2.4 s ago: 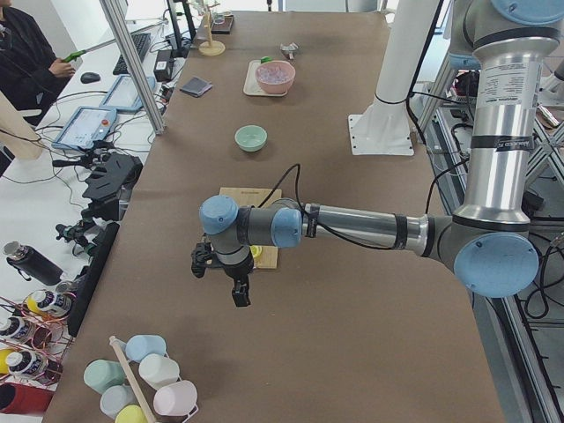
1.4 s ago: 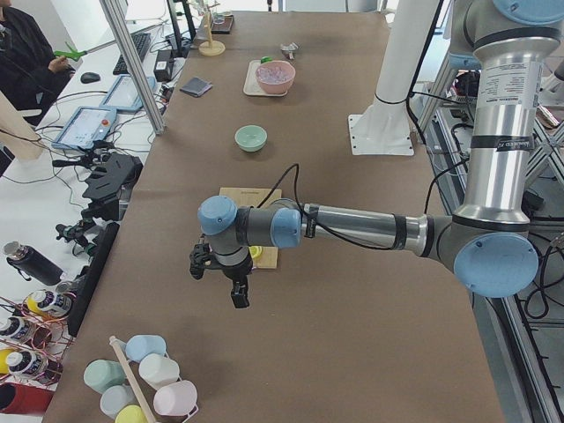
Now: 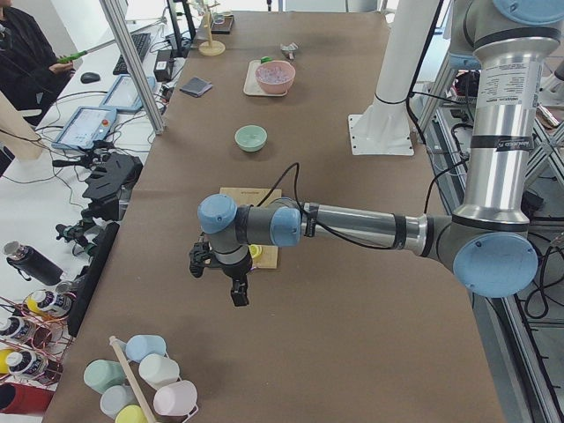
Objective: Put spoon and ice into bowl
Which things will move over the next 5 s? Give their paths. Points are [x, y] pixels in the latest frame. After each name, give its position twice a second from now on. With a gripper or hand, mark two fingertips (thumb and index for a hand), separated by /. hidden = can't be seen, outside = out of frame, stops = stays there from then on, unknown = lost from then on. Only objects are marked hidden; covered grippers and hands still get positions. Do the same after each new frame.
person's hand: [68, 63]/[73, 65] [69, 63]/[74, 66] [69, 63]/[74, 68] [70, 63]/[74, 68] [70, 65]/[75, 69] [68, 63]/[73, 68] [65, 58]/[69, 62] [61, 52]/[65, 57] [59, 50]/[63, 56] [60, 51]/[64, 57] [62, 53]/[68, 59]
robot's left gripper: [245, 303]/[248, 274] [245, 302]/[247, 273] [243, 299]/[245, 270] [240, 297]/[244, 268] [240, 296]/[243, 267] [232, 289]/[237, 261] [207, 256]/[217, 230] [195, 238]/[207, 213] [185, 242]/[196, 217] [194, 222]/[201, 197] [204, 208]/[208, 185]
robot's right gripper: [272, 9]/[272, 2] [272, 9]/[272, 2] [272, 10]/[272, 2] [272, 11]/[273, 3] [271, 11]/[272, 4] [270, 10]/[271, 3] [263, 9]/[261, 1] [258, 9]/[255, 0] [257, 18]/[254, 11] [257, 28]/[254, 21] [254, 47]/[252, 39]

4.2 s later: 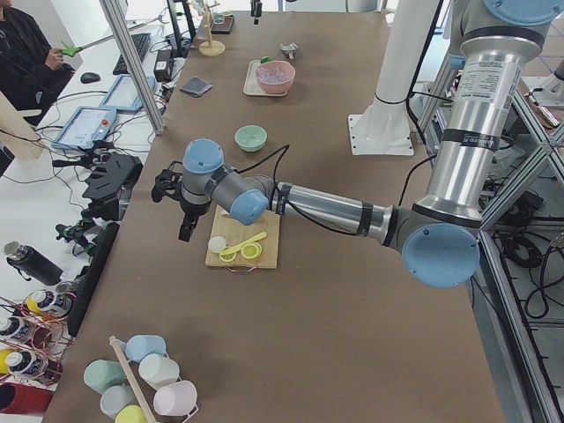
person's hand: [59, 50]/[63, 56] [61, 52]/[66, 58] [63, 54]/[69, 60] [65, 56]/[71, 62] [67, 58]/[73, 64] [65, 56]/[71, 62] [63, 54]/[69, 60] [61, 53]/[67, 58] [61, 54]/[68, 58] stops
robot's left gripper: [187, 237]/[197, 212] [199, 213]/[204, 190] [207, 207]/[211, 184] [209, 203]/[212, 181] [209, 201]/[213, 180] [210, 200]/[213, 178] [210, 200]/[214, 179] [210, 201]/[214, 179] [210, 200]/[213, 178] [208, 197]/[212, 176] [212, 199]/[216, 178]
robot's right gripper: [257, 23]/[254, 16] [256, 34]/[253, 27] [256, 56]/[254, 48] [264, 69]/[262, 61] [269, 77]/[267, 69] [268, 79]/[267, 72] [266, 78]/[265, 72] [264, 78]/[263, 73] [263, 79]/[262, 76] [263, 78]/[262, 76] [261, 74]/[261, 72]

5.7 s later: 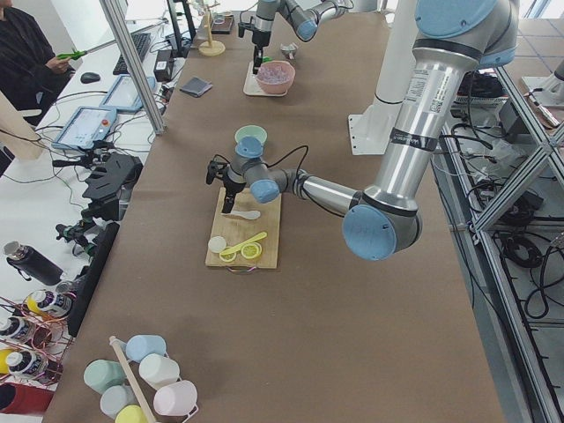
white spoon: [241, 214] [241, 214] [241, 214] [241, 214] [241, 213] [241, 213] [236, 203] [219, 172] [215, 153] [218, 139] [220, 126]
clear ice cube: [256, 73] [255, 74] [255, 77] [255, 81] [255, 83] [256, 85] [255, 91] [249, 107] [248, 120] [249, 130] [250, 140]
robot's left gripper: [224, 212]/[227, 194] [231, 220]/[235, 201] [233, 221]/[237, 204] [234, 220]/[238, 204] [236, 219]/[240, 206] [237, 216]/[239, 210] [238, 210]/[238, 209] [217, 177]/[217, 176] [211, 144]/[212, 143] [210, 130]/[210, 129] [216, 128]/[216, 126]
robot's right gripper: [256, 74]/[255, 71] [255, 74]/[255, 72] [254, 77]/[254, 75] [255, 82]/[254, 79] [255, 84]/[255, 82] [256, 87]/[255, 85] [257, 89]/[256, 86] [251, 103]/[251, 100] [248, 123]/[248, 120] [253, 128]/[253, 124] [244, 106]/[245, 97]

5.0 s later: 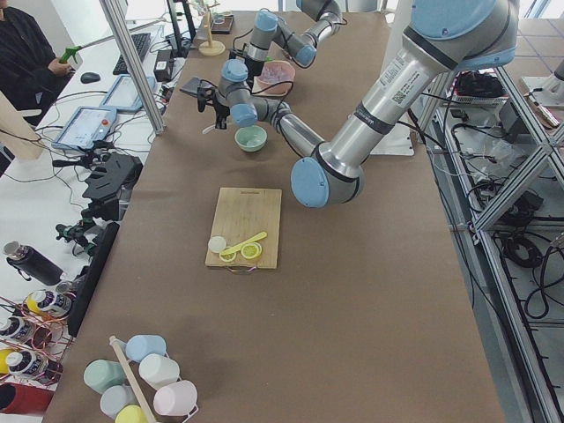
white spoon: [220, 125] [230, 127] [239, 133] [248, 139] hidden hidden [248, 139] stops
robot's left gripper: [217, 128]/[217, 127] [235, 132]/[234, 131] [240, 135]/[240, 132] [227, 144]/[228, 127] [191, 183]/[199, 163] [179, 235]/[194, 213] [192, 262]/[205, 236] [216, 299]/[224, 270] [231, 295]/[233, 263] [234, 288]/[236, 257] [233, 289]/[235, 258]
robot's right gripper: [244, 104]/[244, 95] [238, 71]/[237, 64] [236, 63]/[236, 56] [238, 45]/[236, 38] [245, 13]/[240, 4] outside outside [276, 7]/outside [275, 12]/[273, 5] stops

